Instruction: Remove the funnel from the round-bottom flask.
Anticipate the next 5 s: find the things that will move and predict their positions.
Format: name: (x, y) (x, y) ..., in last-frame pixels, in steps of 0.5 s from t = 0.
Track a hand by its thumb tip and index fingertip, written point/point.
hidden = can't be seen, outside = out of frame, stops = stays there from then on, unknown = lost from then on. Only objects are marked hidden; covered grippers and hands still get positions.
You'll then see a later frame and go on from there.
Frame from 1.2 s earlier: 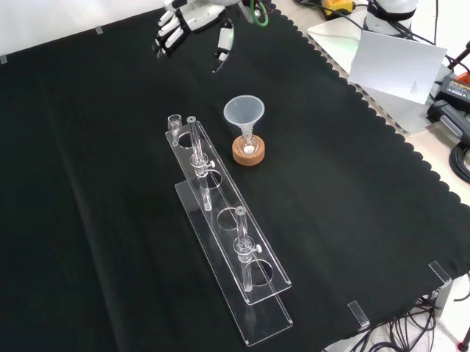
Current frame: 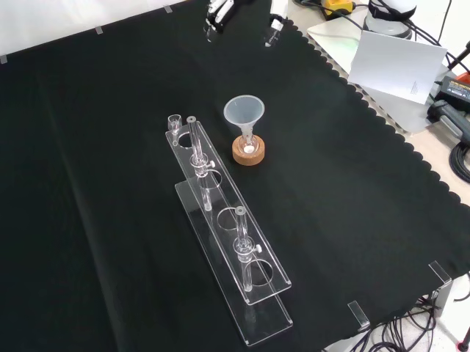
translucent plastic funnel: (245, 115) (245, 115) (245, 115) (245, 115) (245, 115) (245, 115) (245, 115) (245, 115) (246, 115) (248, 106) (250, 98)
white five-fingered robot hand: (267, 45)/(211, 40) (289, 58)/(223, 55) (298, 78)/(226, 77) (293, 94)/(224, 93) (286, 106)/(219, 106) (281, 115)/(215, 116) (277, 120)/(213, 122) (274, 123)/(213, 127) (271, 123)/(218, 128) (271, 118)/(221, 117) (271, 112)/(223, 106)

